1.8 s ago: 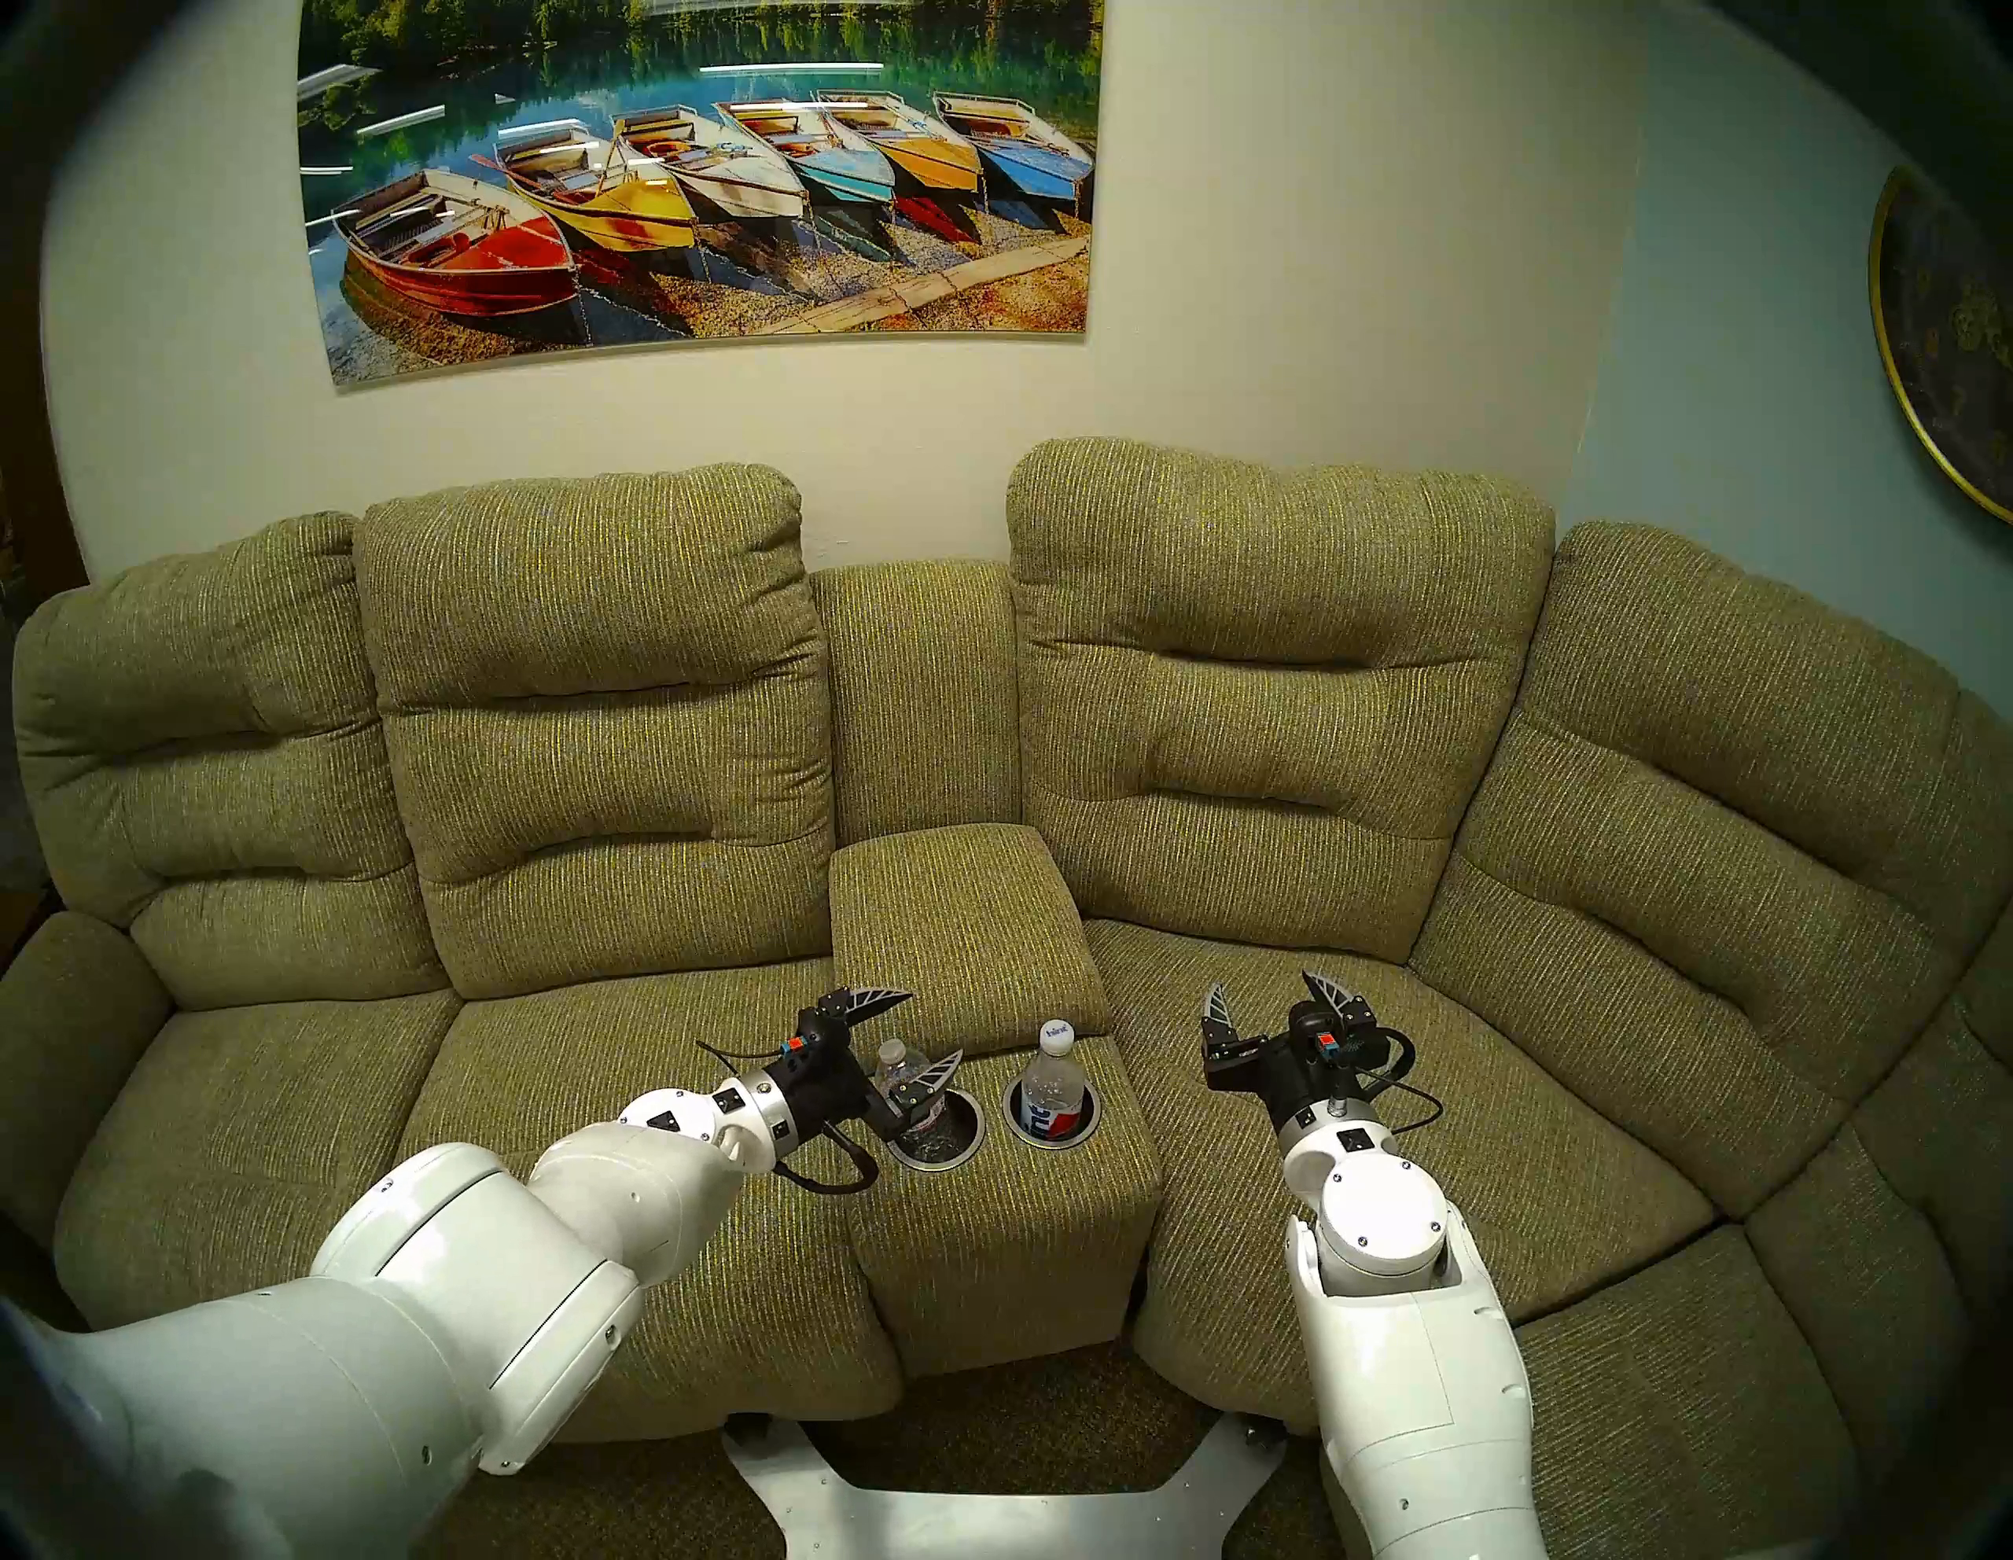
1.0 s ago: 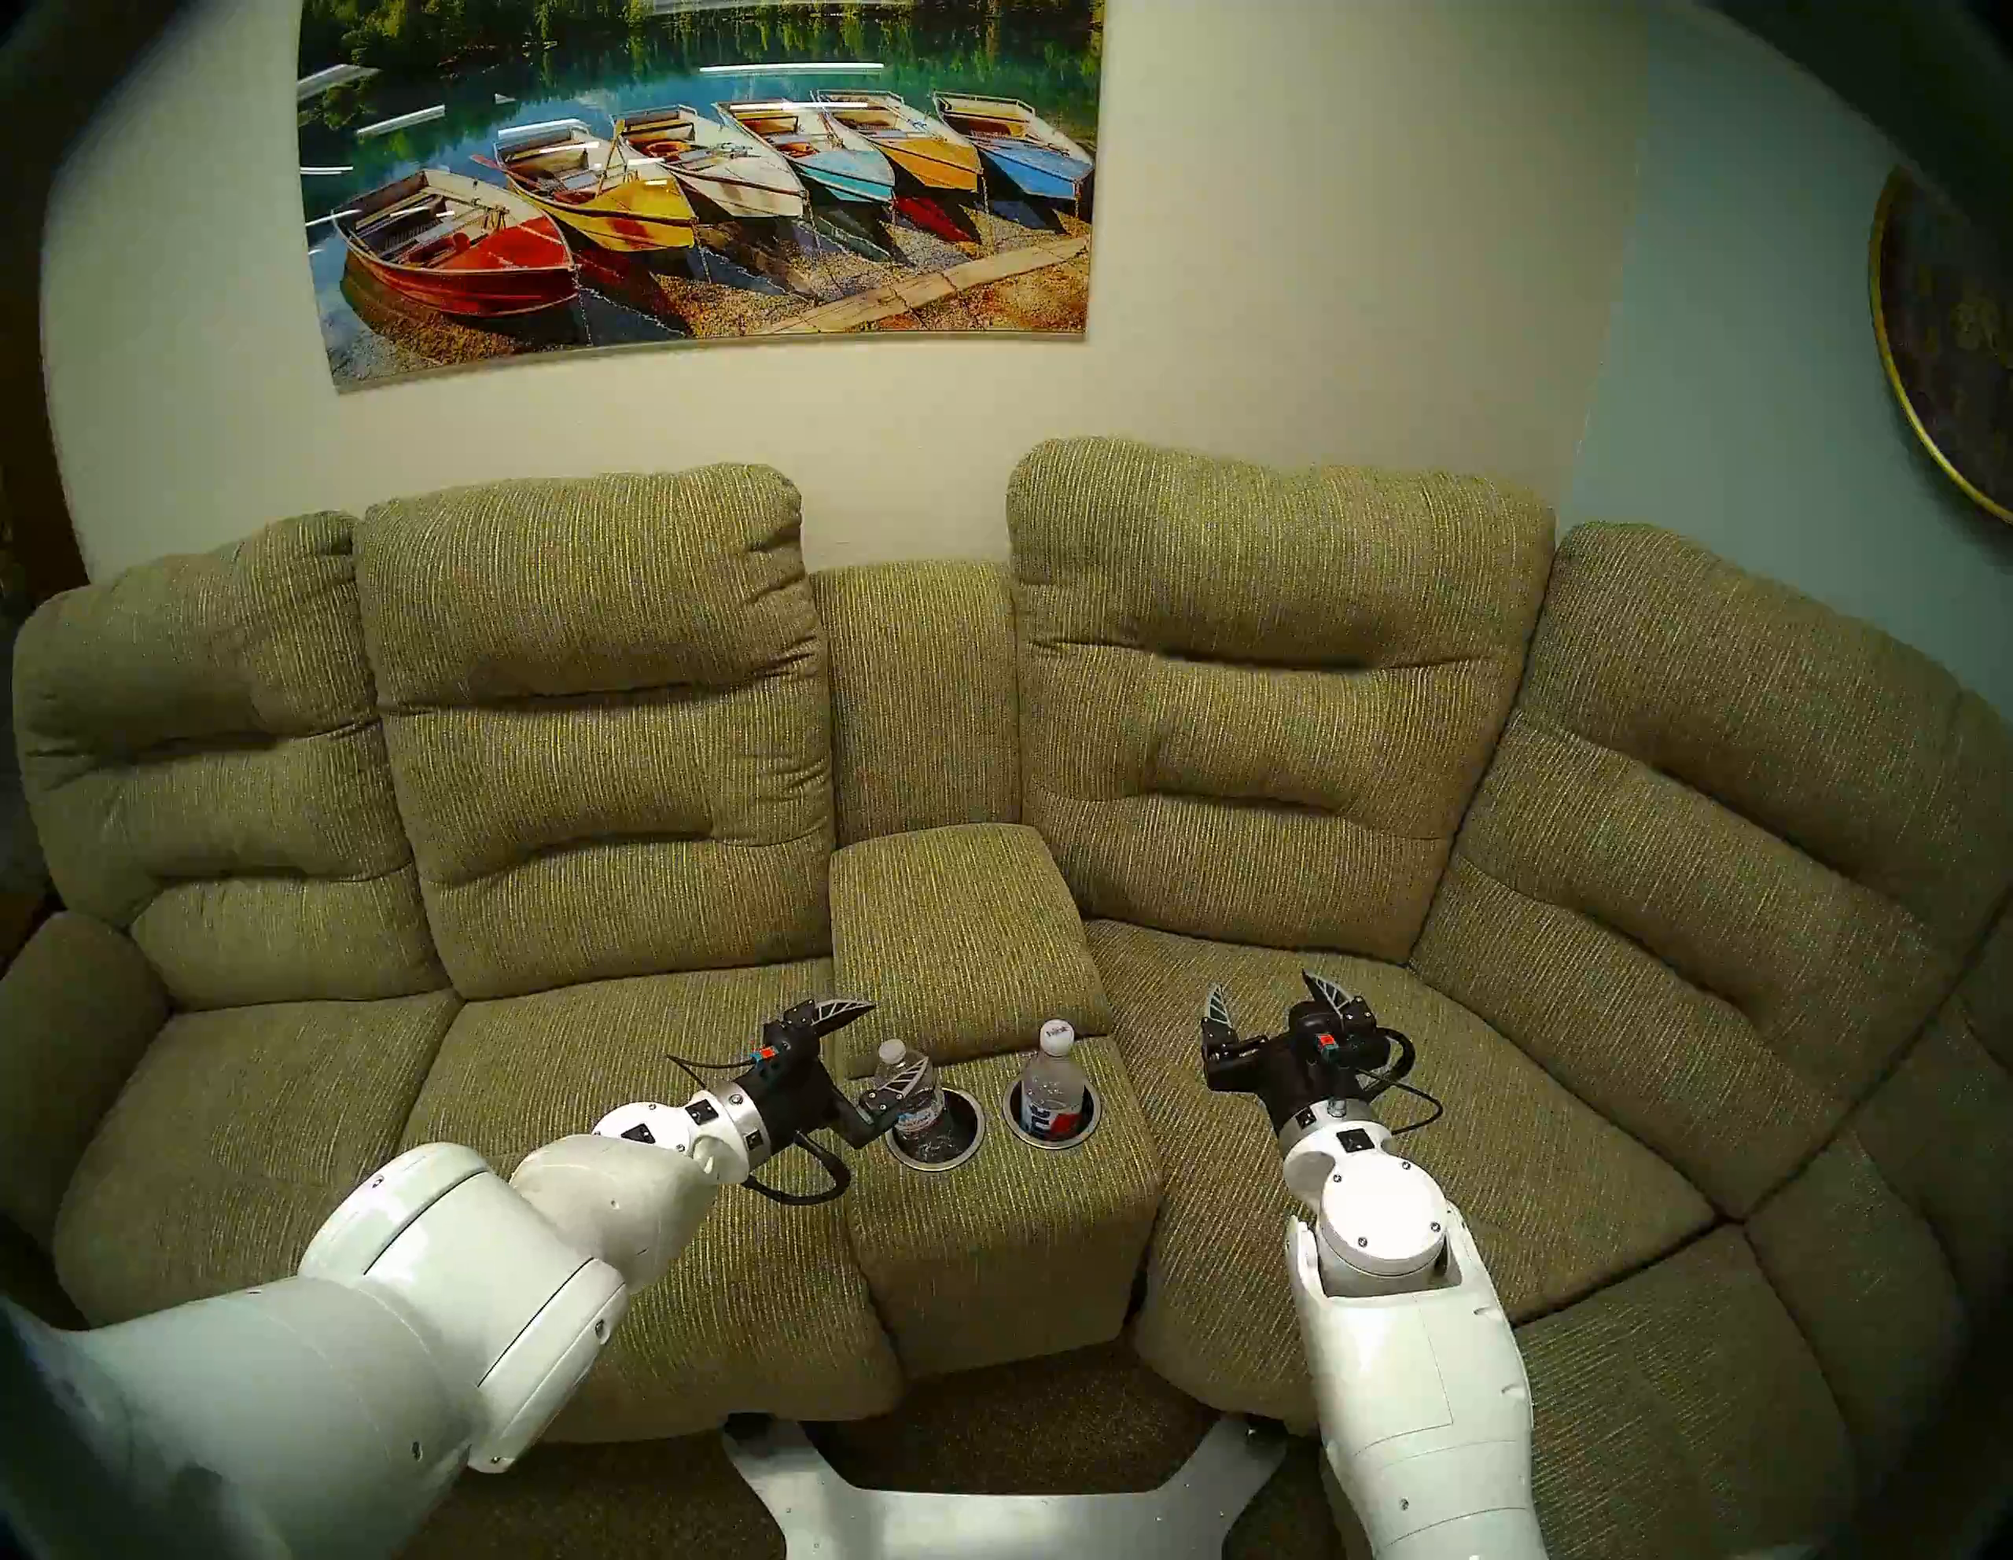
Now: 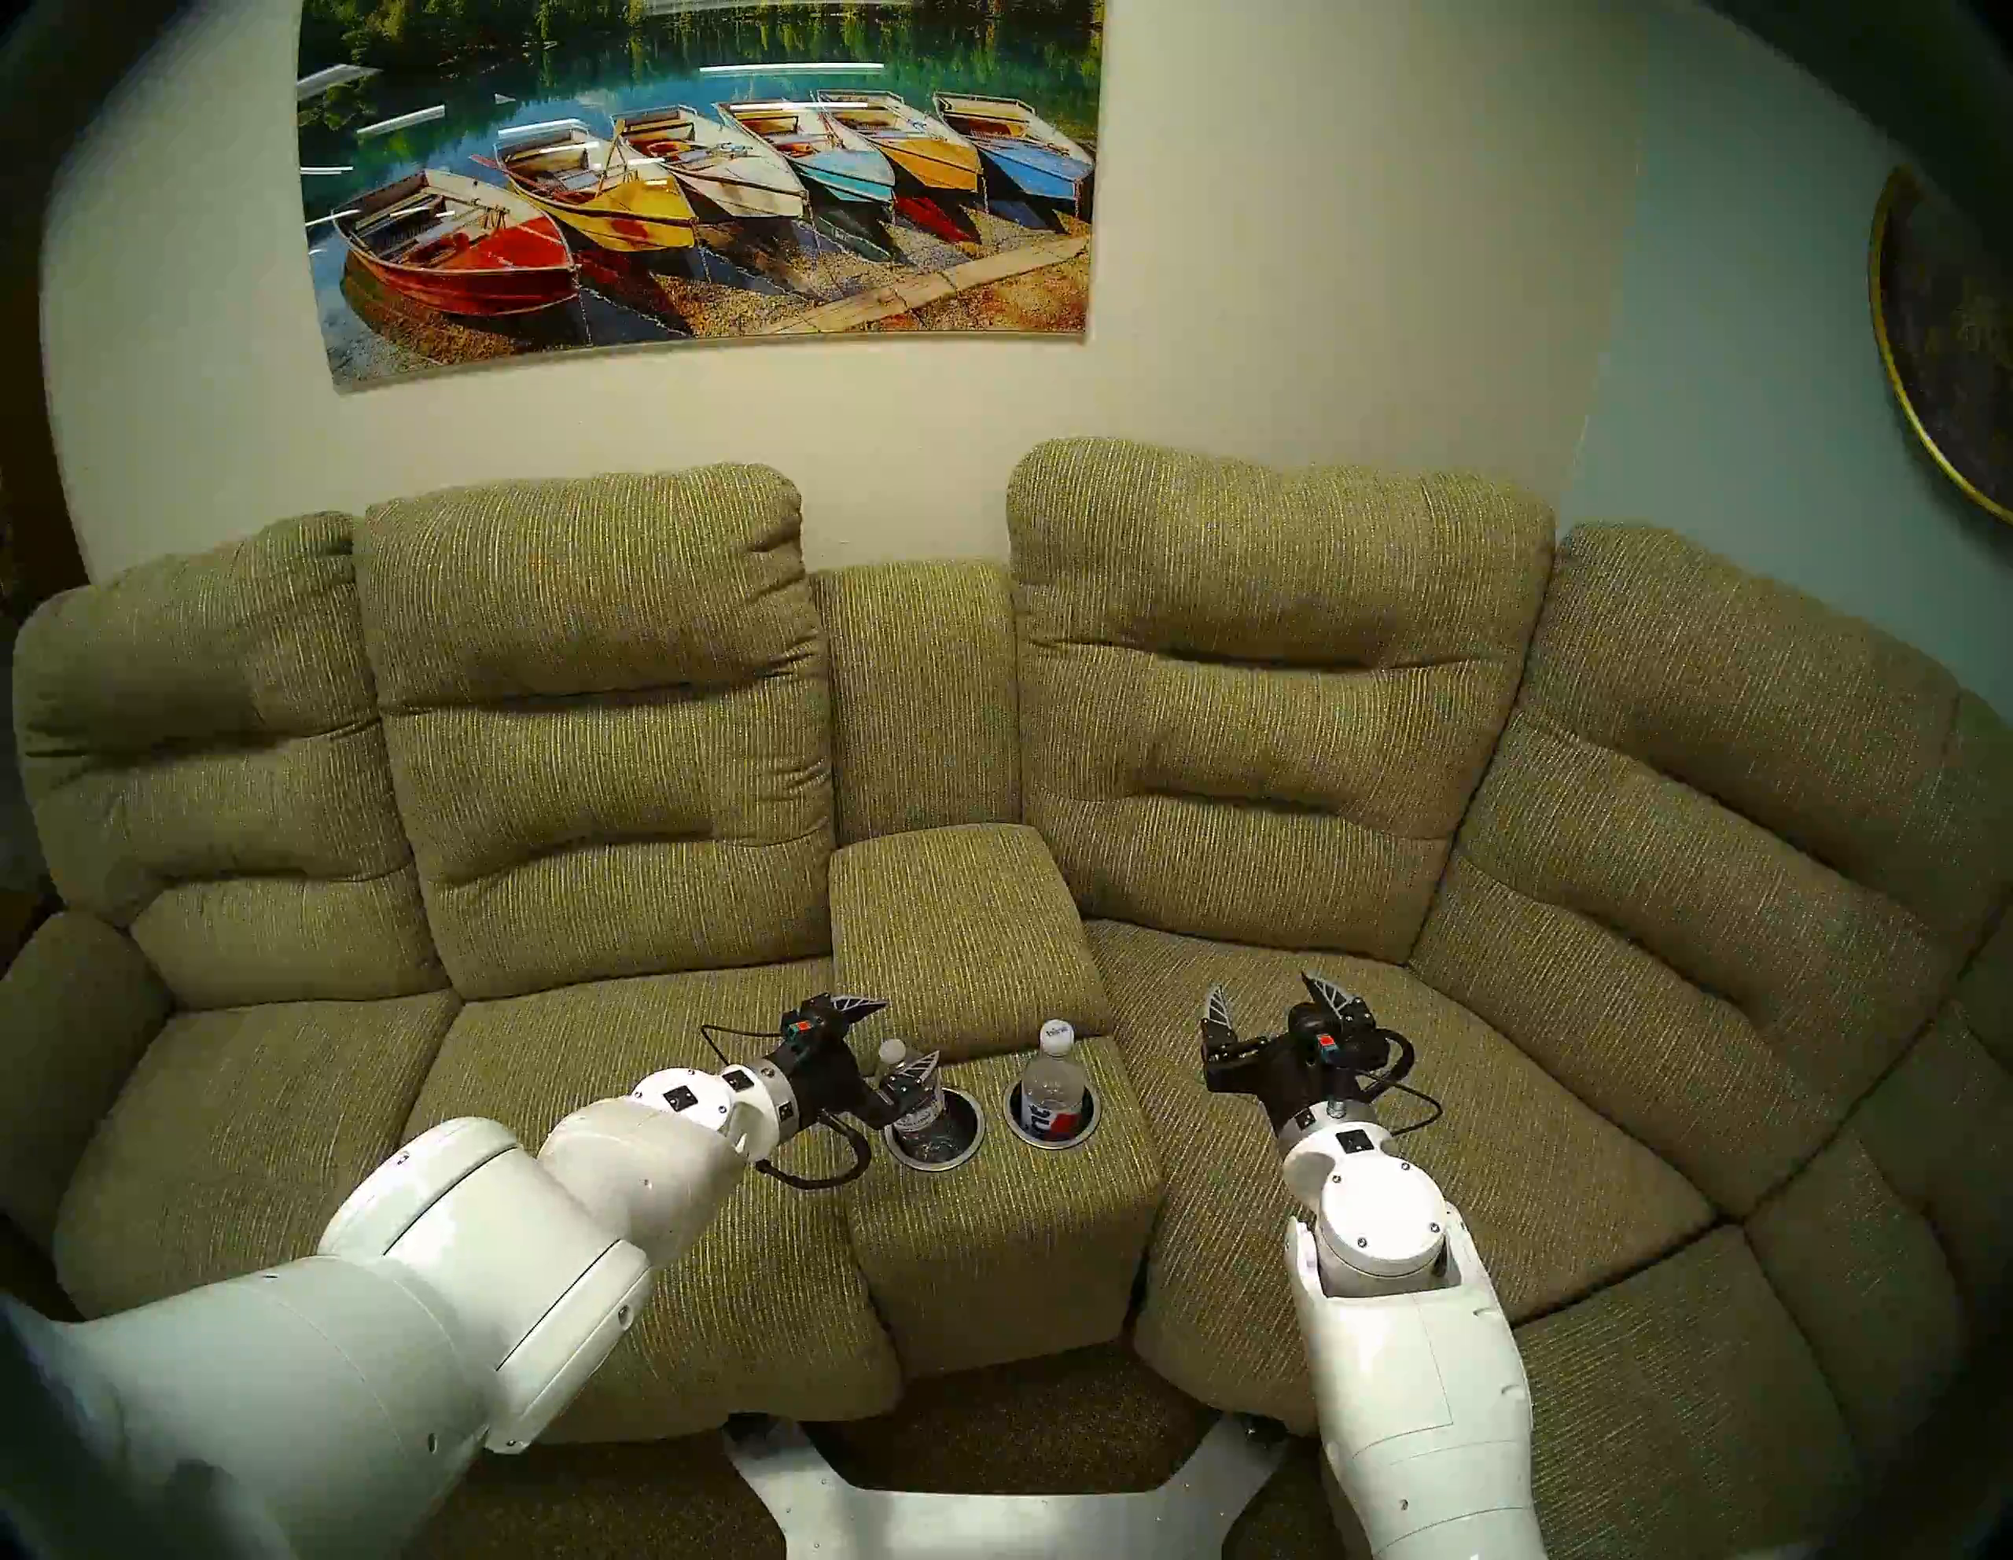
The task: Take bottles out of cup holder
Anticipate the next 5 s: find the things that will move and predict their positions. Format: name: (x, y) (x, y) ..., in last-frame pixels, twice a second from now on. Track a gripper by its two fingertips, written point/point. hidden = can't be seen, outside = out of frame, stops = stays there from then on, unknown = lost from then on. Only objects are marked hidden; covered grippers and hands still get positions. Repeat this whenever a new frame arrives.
robot's left gripper: (885, 1007)/(937, 1053) (886, 1000)/(941, 1041) (895, 1012)/(948, 1055) (894, 1024)/(947, 1067) (890, 1022)/(945, 1061) (917, 1027)/(936, 1037) (899, 1022)/(956, 1053) (903, 1026)/(960, 1057) (928, 1040)/(954, 1054) stops

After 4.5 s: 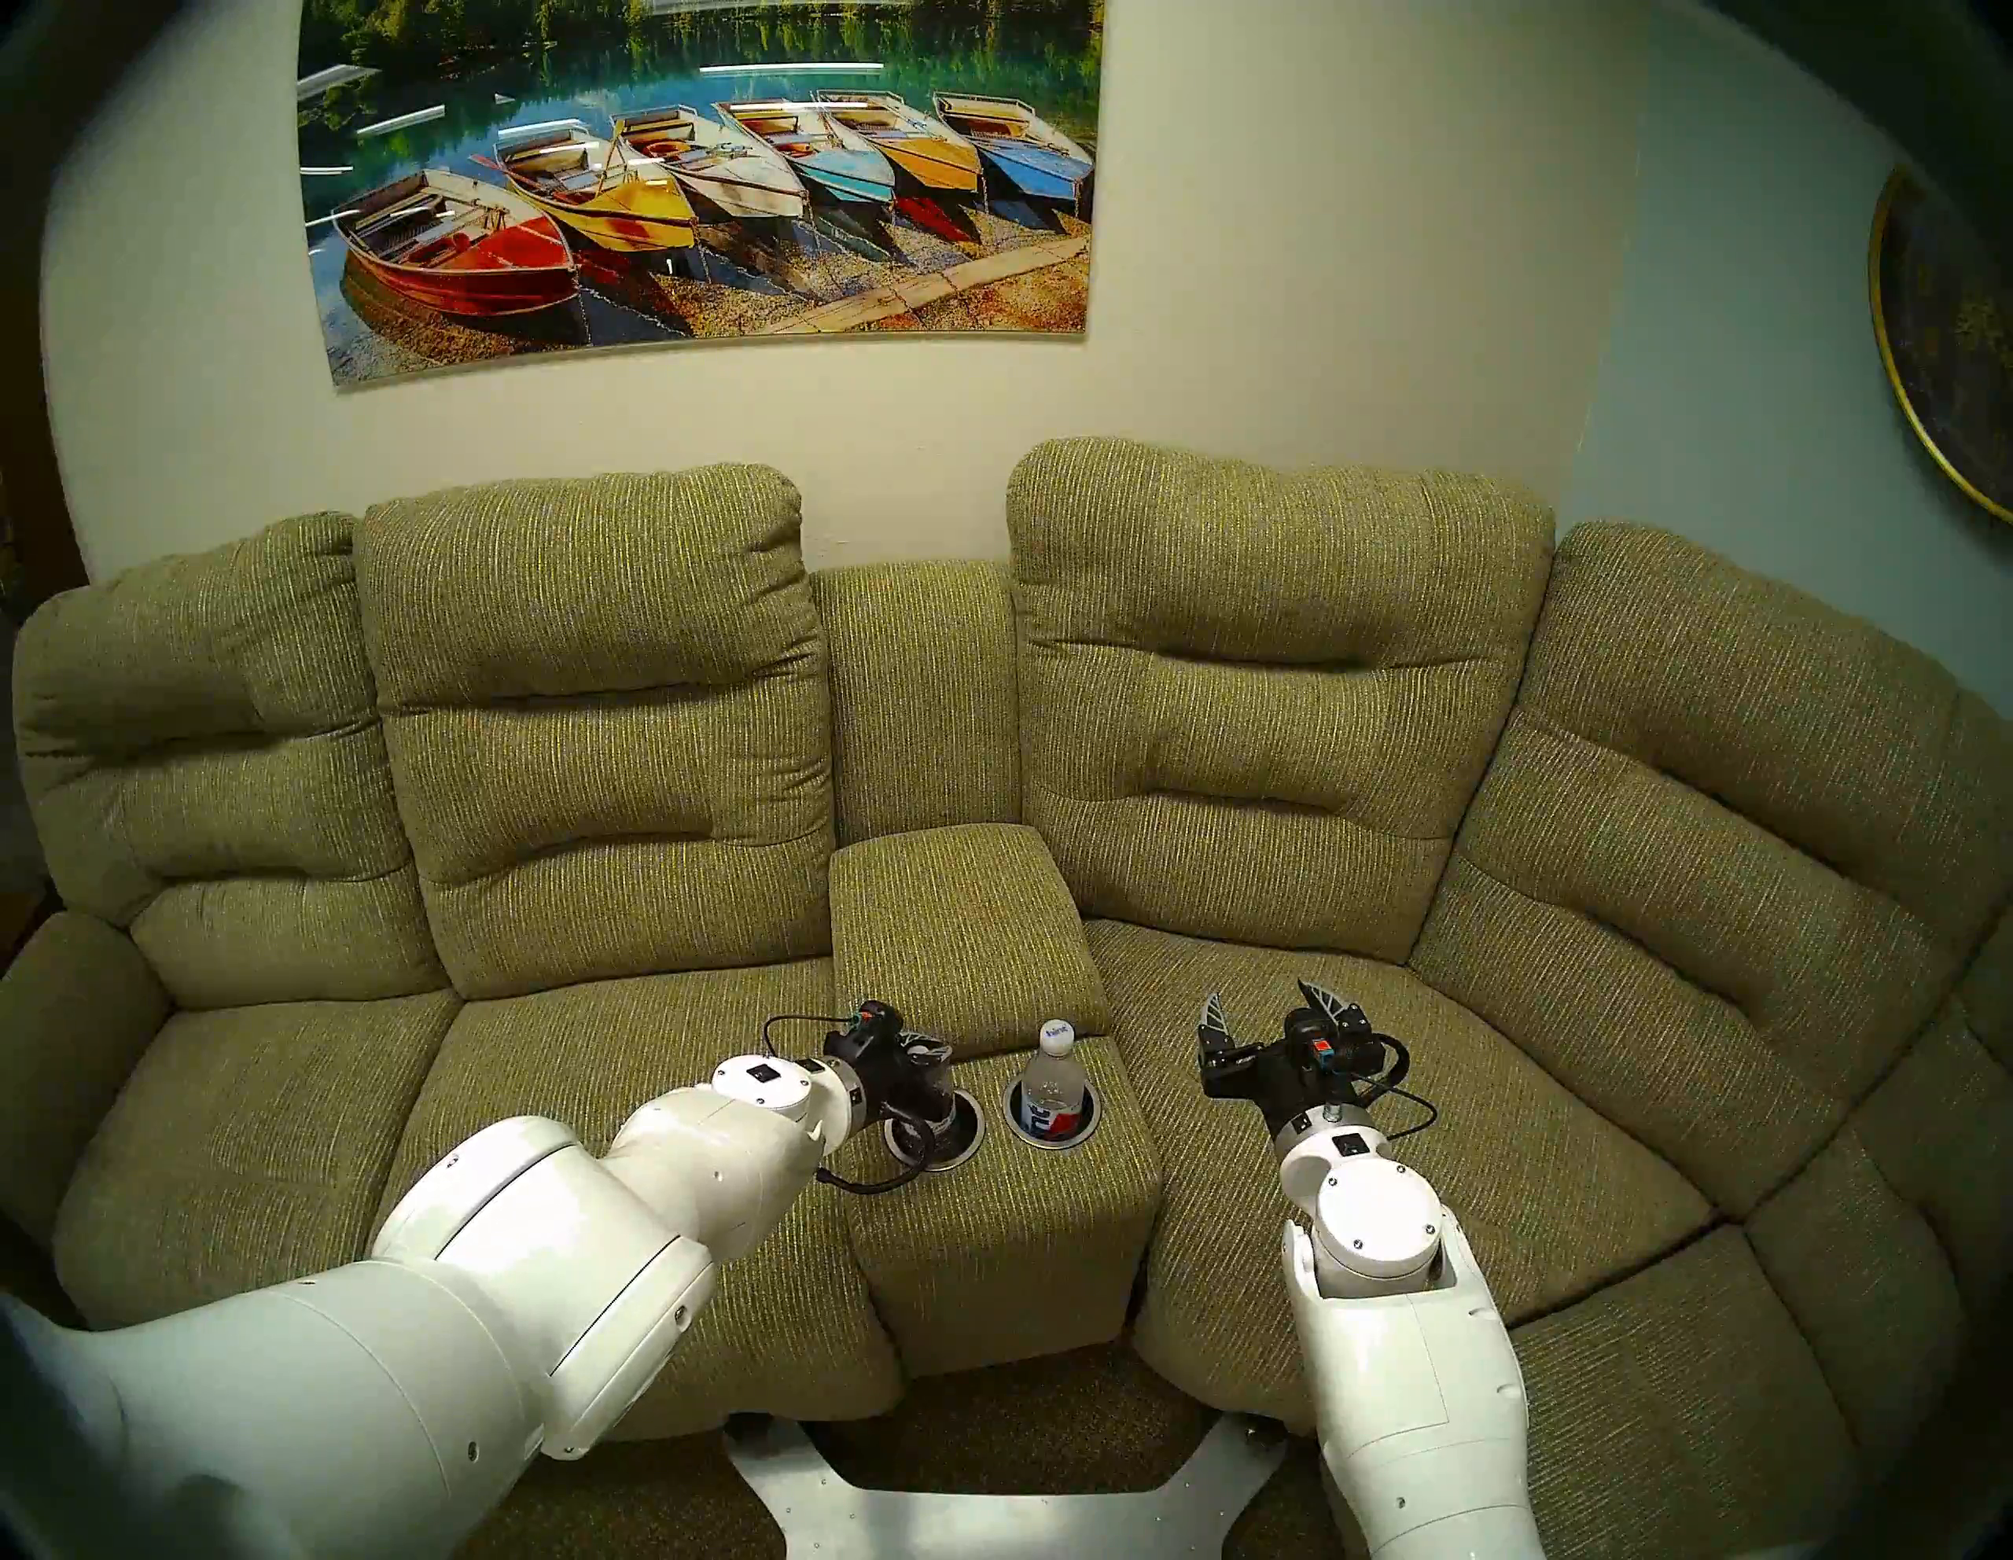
clear water bottle: (934, 1113) (934, 1104) (970, 1024) (1005, 944) (1054, 887) (1083, 887) (1113, 893) (1129, 899) (1136, 915) (1149, 929) (1156, 936)
robot's left gripper: (938, 1043)/(954, 1052) (936, 1028)/(951, 1037) (966, 937)/(979, 946) (1011, 852)/(1024, 861) (1058, 798)/(1071, 807) (1098, 789)/(1110, 799) (1123, 795)/(1134, 804) (1141, 800)/(1151, 810) (1147, 815)/(1156, 825) (1167, 825)/(1175, 835) (1168, 836)/(1177, 846)
robot's right gripper: (1297, 981)/(1214, 993) (1297, 980)/(1214, 992) (1297, 980)/(1214, 991) (1257, 989)/(1175, 1008) (1210, 1000)/(1127, 1026) (1237, 981)/(1153, 1004) (1214, 996)/(1132, 1023) (1194, 975)/(1116, 1007) (1199, 945)/(1120, 977) (1192, 934)/(1113, 965) (1179, 930)/(1129, 951)

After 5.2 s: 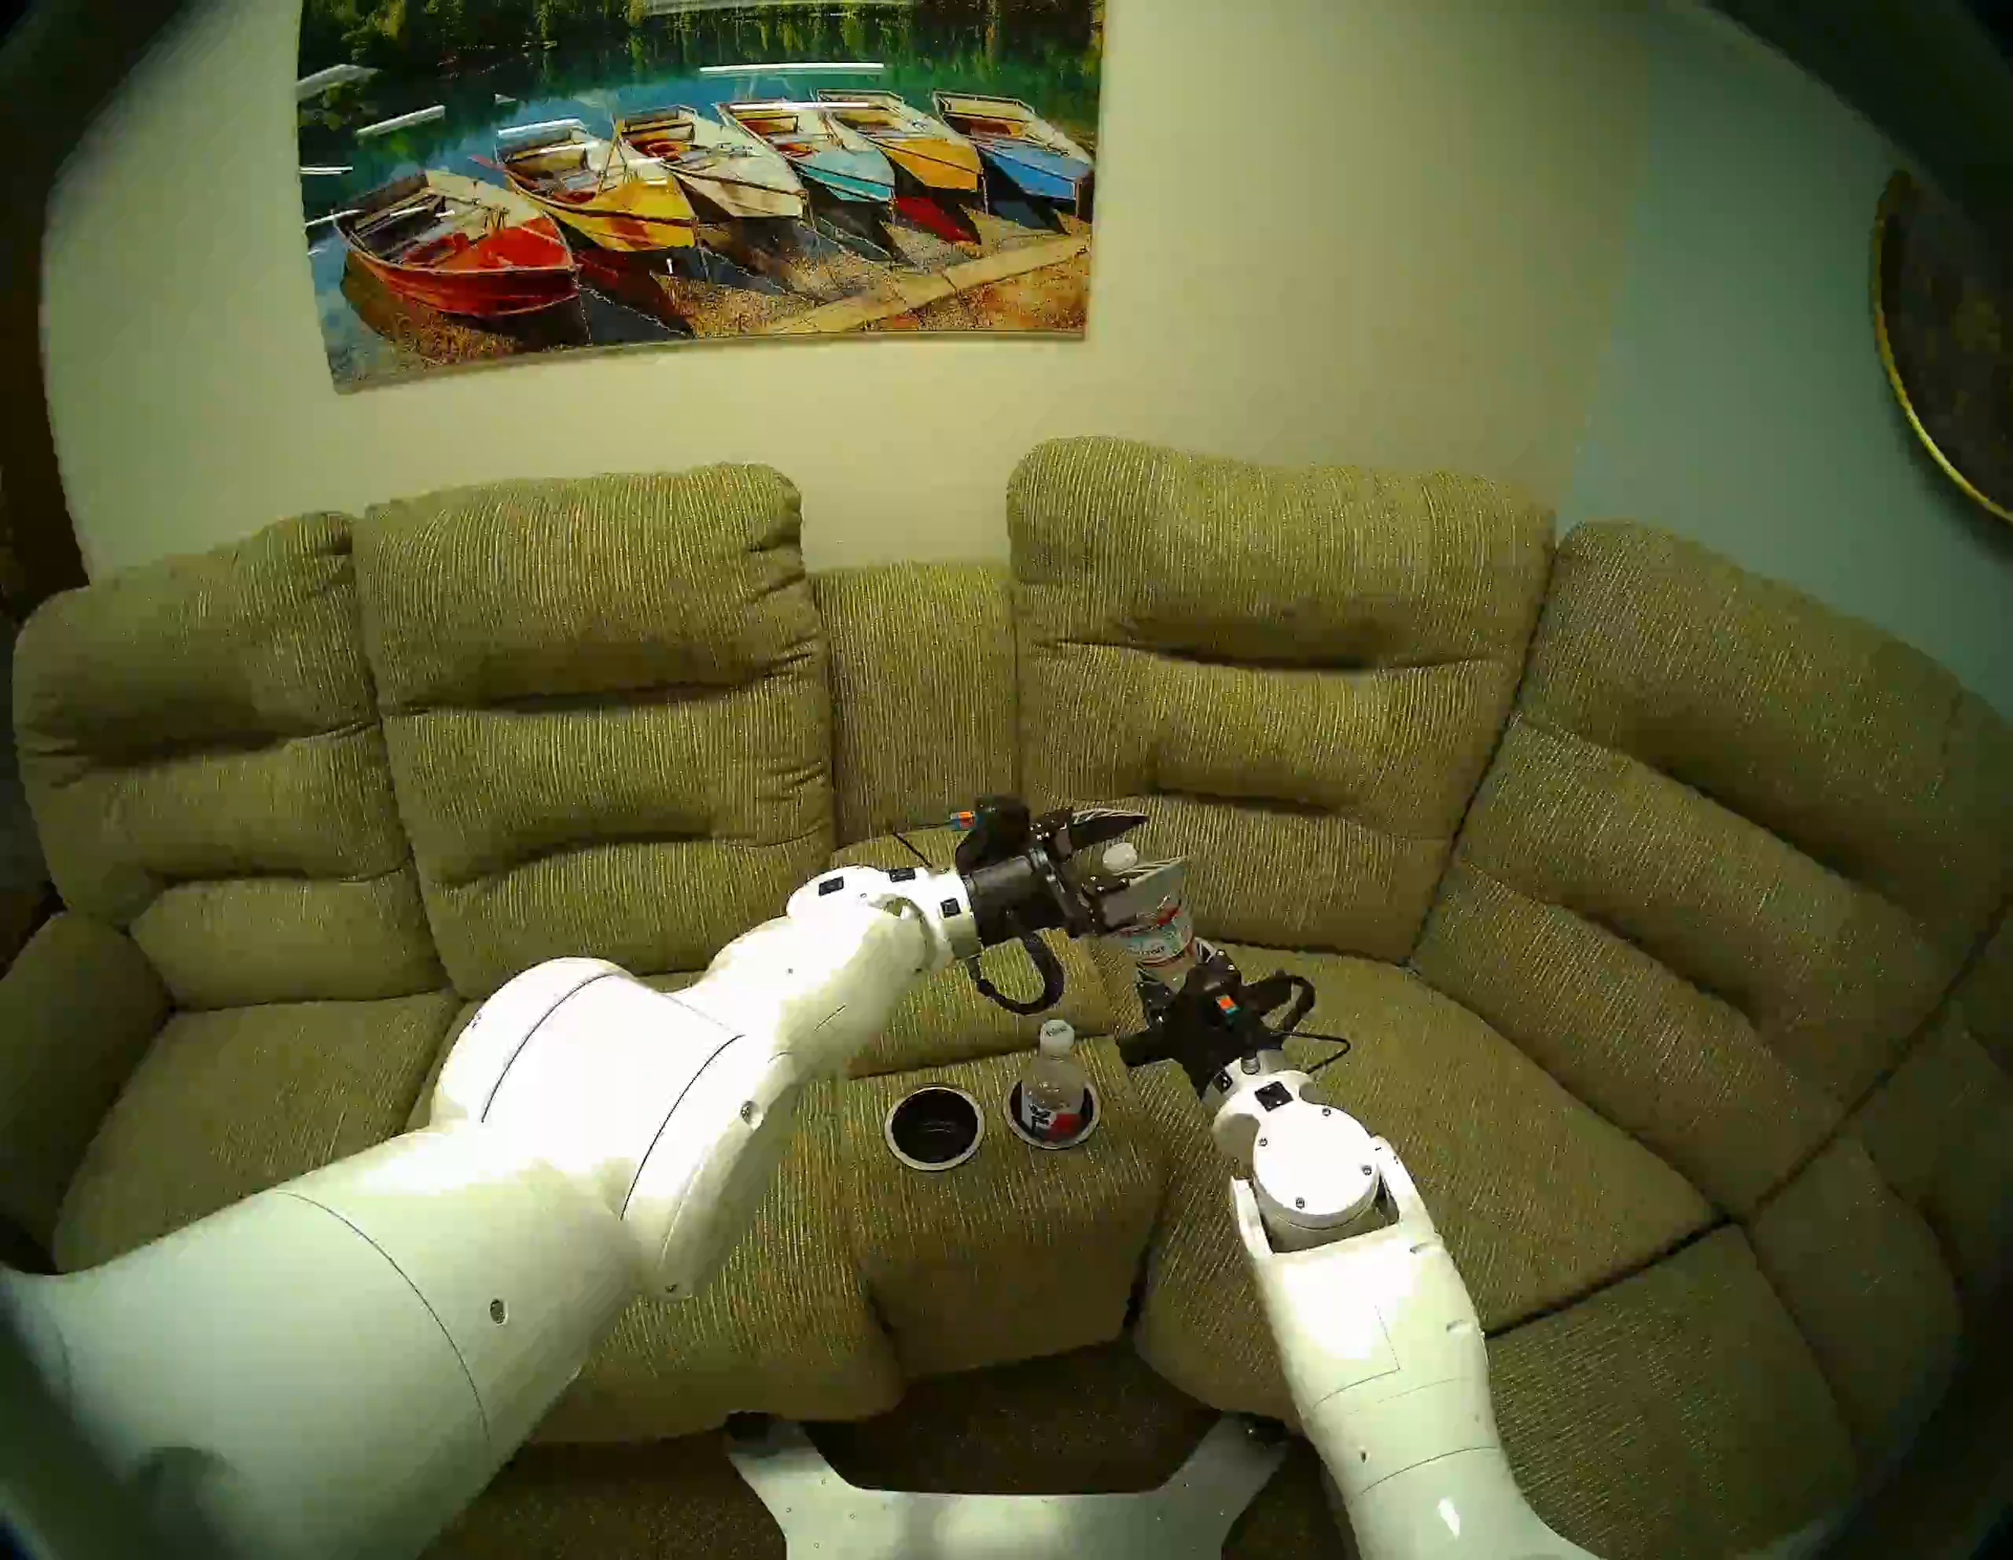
clear water bottle: (1157, 937) (1183, 956) (1227, 1000) (1221, 988) (1215, 961) (1211, 950) hidden hidden hidden hidden hidden
robot's left gripper: (1160, 831)/(1175, 846) (1108, 817)/(1152, 862) (1045, 880)/(1087, 928) (1001, 927)/(1041, 974) (988, 933)/(1028, 980) (984, 932)/(1025, 979) (980, 957)/(1019, 1005) (1003, 1016)/(1038, 1070) (1011, 1023)/(1049, 1079) (1011, 1024)/(1051, 1082) (1008, 1003)/(1051, 1058)
robot's right gripper: (1170, 932)/(1137, 946) (1193, 956)/(1160, 968) (1240, 1014)/(1209, 1022) (1242, 1014)/(1213, 1022) (1238, 994)/(1209, 1001) (1240, 965)/(1202, 973) (1260, 904)/(1192, 917) (1278, 863)/(1204, 872) (1289, 879)/(1211, 887) (1293, 886)/(1211, 894) (1298, 893)/(1215, 903)

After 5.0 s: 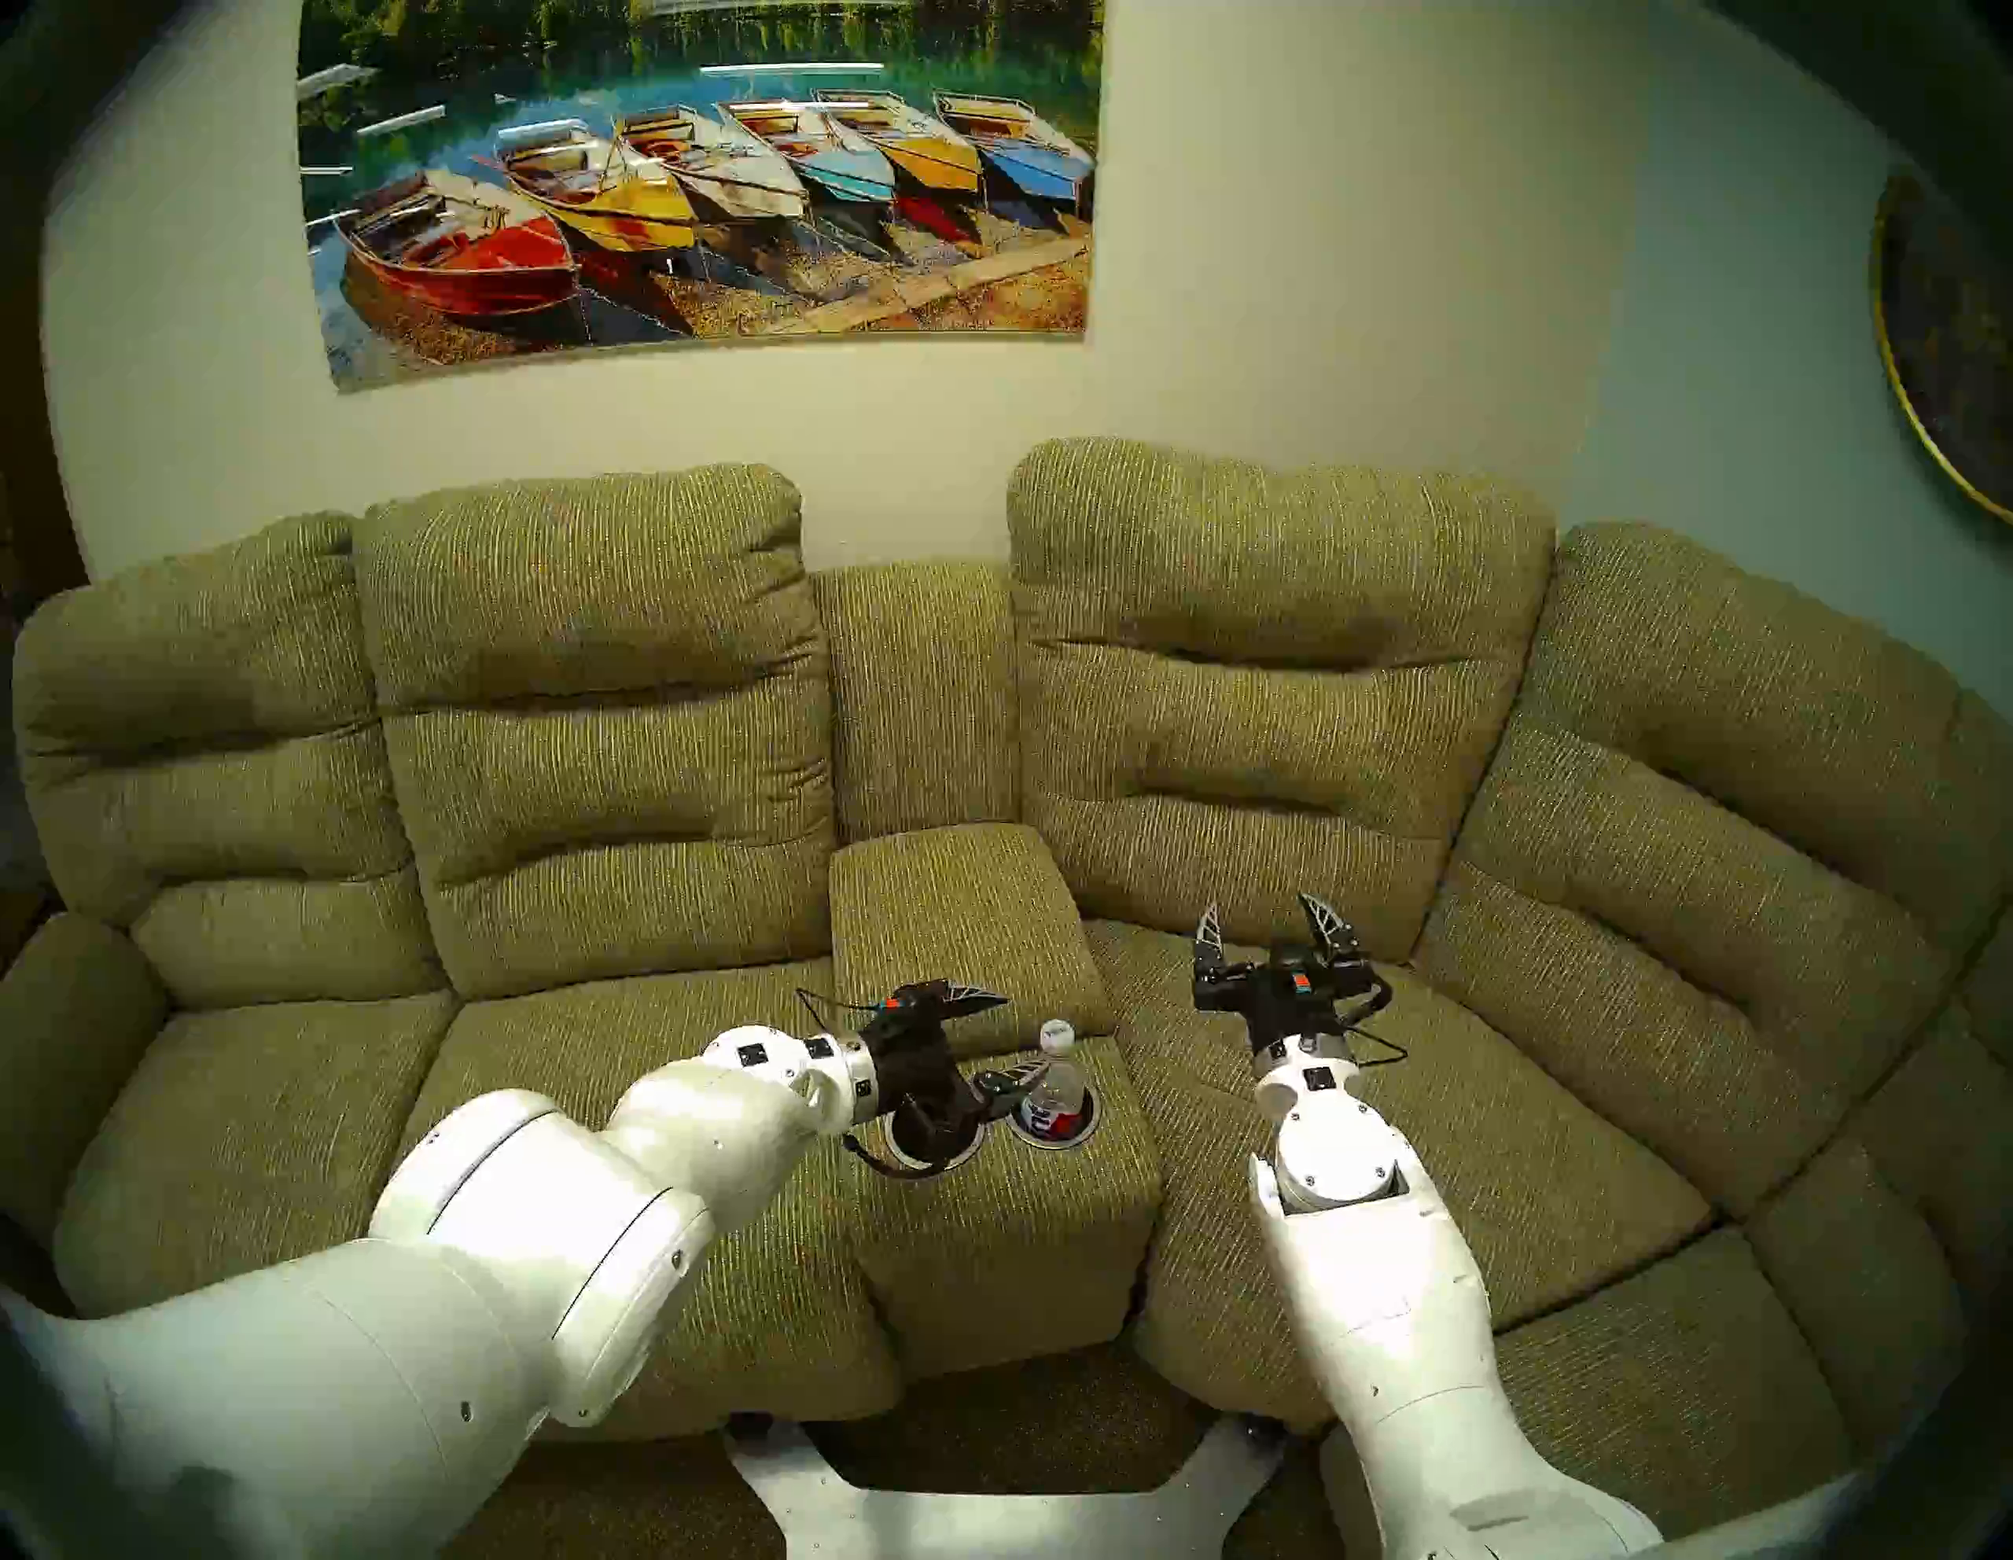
robot's left gripper: (1008, 1003)/(1051, 1058) (1013, 995)/(1057, 1048) (1017, 990)/(1064, 1042) (1024, 988)/(1071, 1039) (1031, 996)/(1079, 1047) (1037, 1004)/(1085, 1055) (1039, 1005)/(1089, 1055) (1035, 1010)/(1087, 1058) (1048, 1023)/(1074, 1046) (1031, 1015)/(1083, 1062) (1050, 1030)/(1067, 1045)
robot's right gripper: (1298, 893)/(1215, 903) (1298, 893)/(1212, 904) (1301, 889)/(1214, 900) (1303, 874)/(1215, 887) (1306, 864)/(1216, 877) (1307, 851)/(1216, 864) (1314, 846)/(1222, 860) (1327, 843)/(1234, 856) (1336, 840)/(1242, 853) (1345, 835)/(1249, 847) (1353, 830)/(1256, 841)

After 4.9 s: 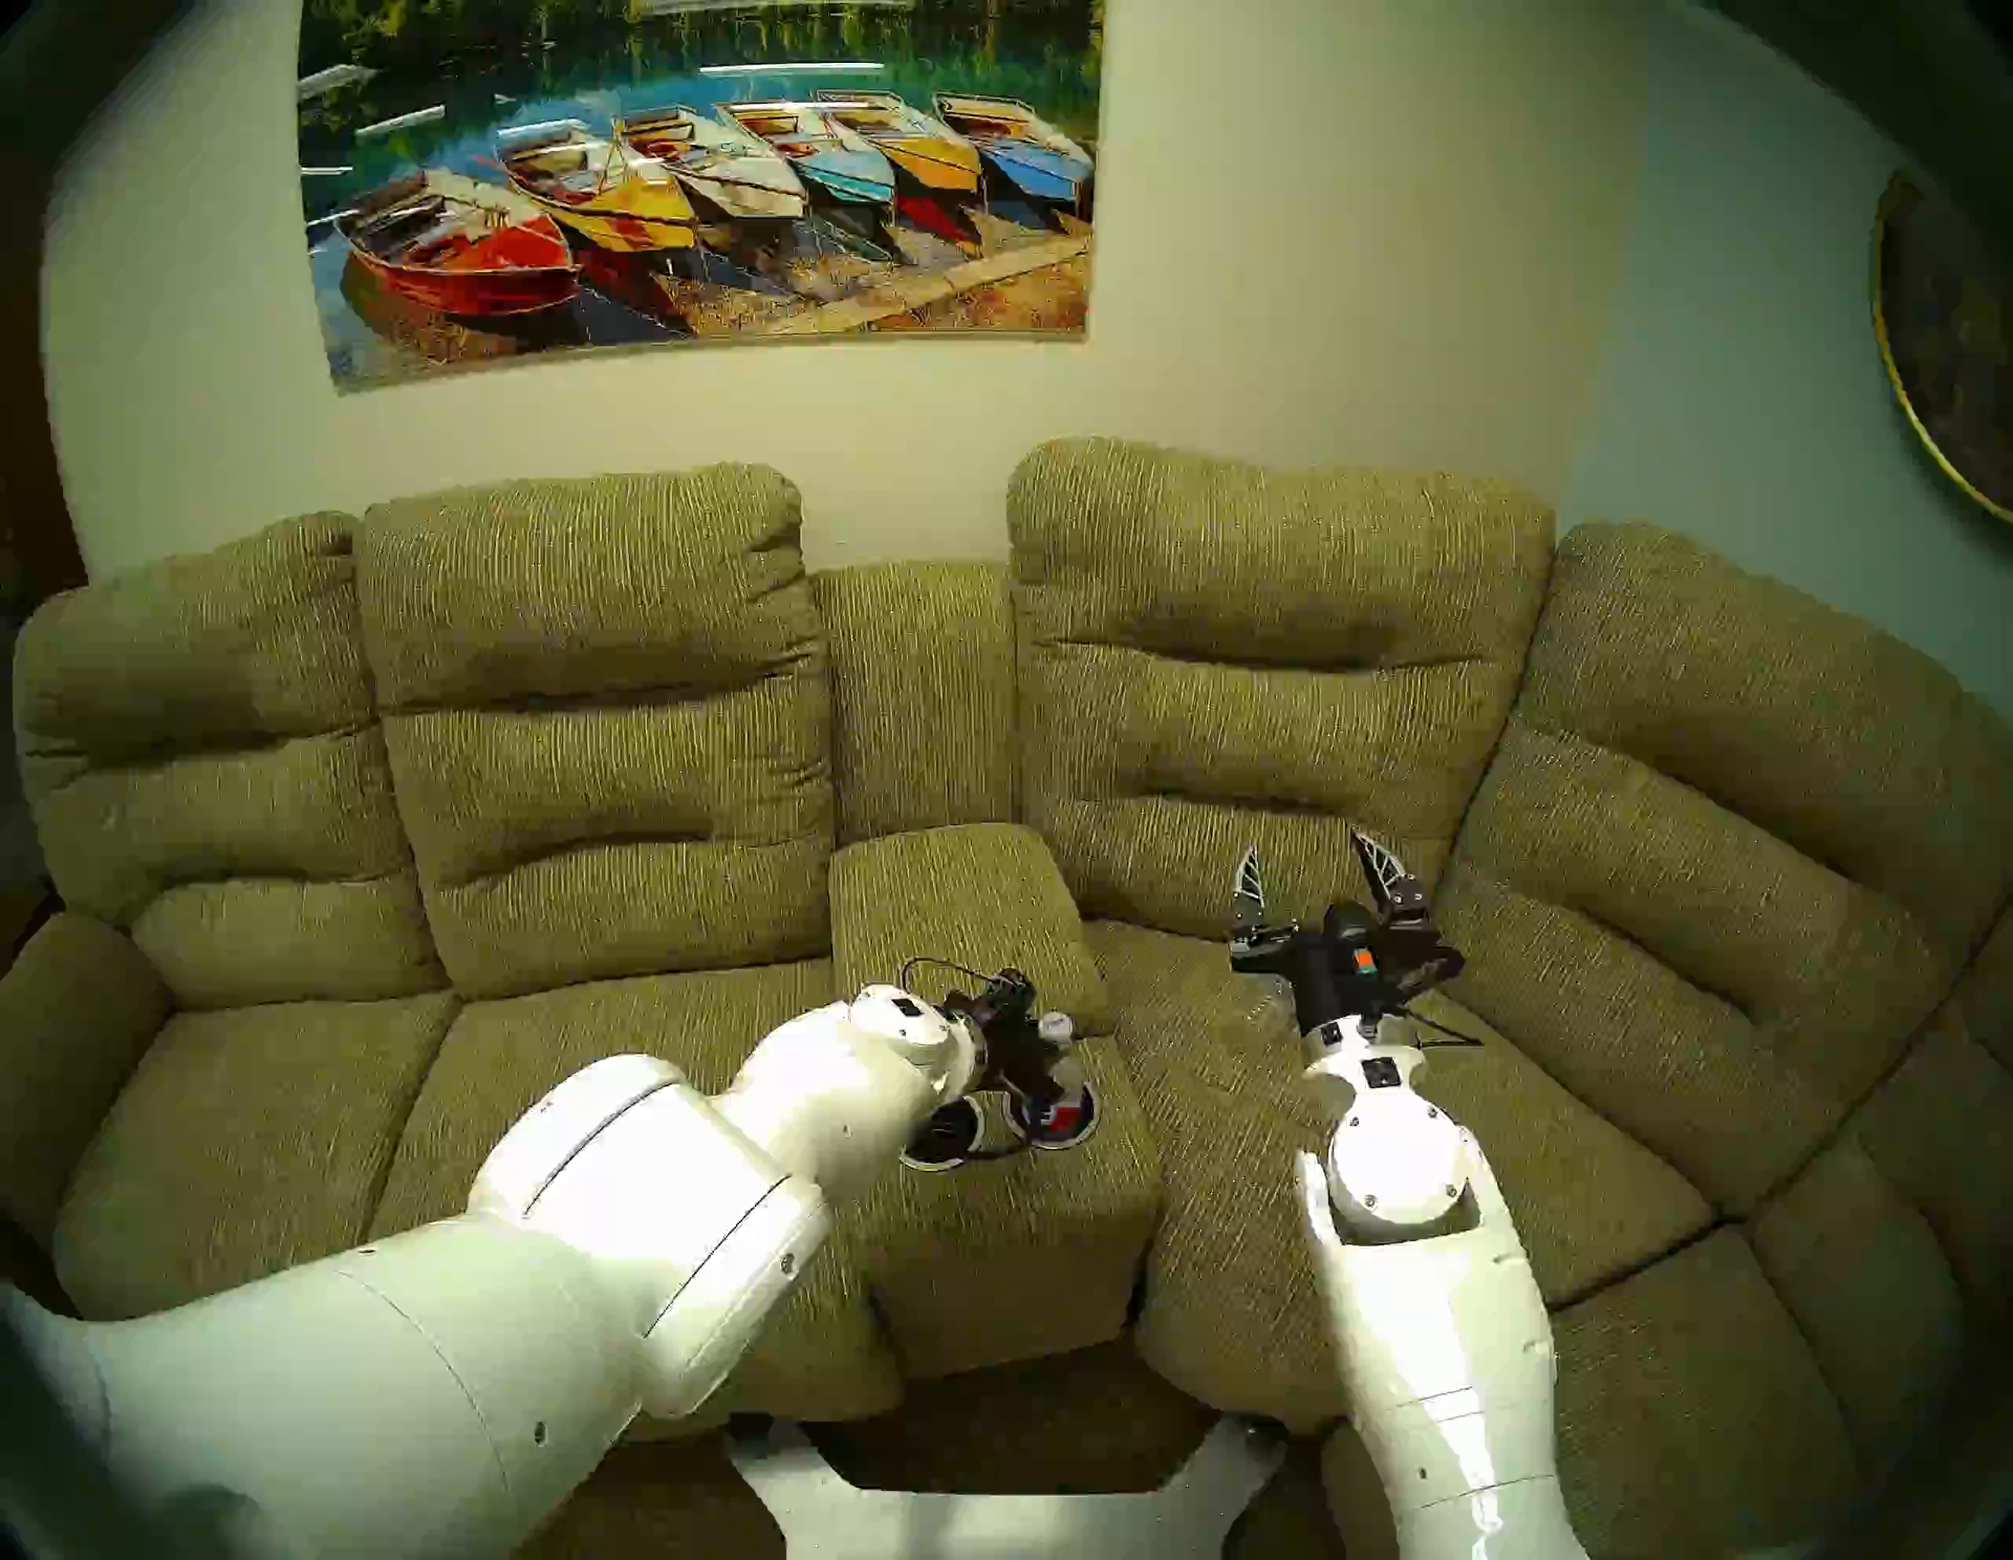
Diet Pepsi bottle: (1054, 1094) (1054, 1094) (1054, 1082) (1060, 1035) (1085, 962) (1126, 912) (1147, 905) (1156, 918) (1166, 929) (1171, 931) (1183, 932)
robot's left gripper: (1050, 1030)/(1067, 1045) (1050, 1030)/(1067, 1044) (1048, 1018)/(1065, 1032) (1067, 953)/(1084, 966) (1088, 885)/(1106, 898) (1119, 829)/(1136, 839) (1140, 818)/(1155, 827) (1146, 831)/(1160, 840) (1158, 836)/(1171, 845) stops
robot's right gripper: (1352, 830)/(1255, 842) (1355, 827)/(1257, 839) (1347, 846)/(1250, 860) (1298, 959)/(1210, 976) (1251, 1019)/(1167, 1038) (1218, 1023)/(1135, 1043) (1215, 1009)/(1136, 1031) (1230, 964)/(1149, 986) (1212, 956)/(1131, 978) (1202, 946)/(1122, 969) (1189, 948)/(1143, 961)

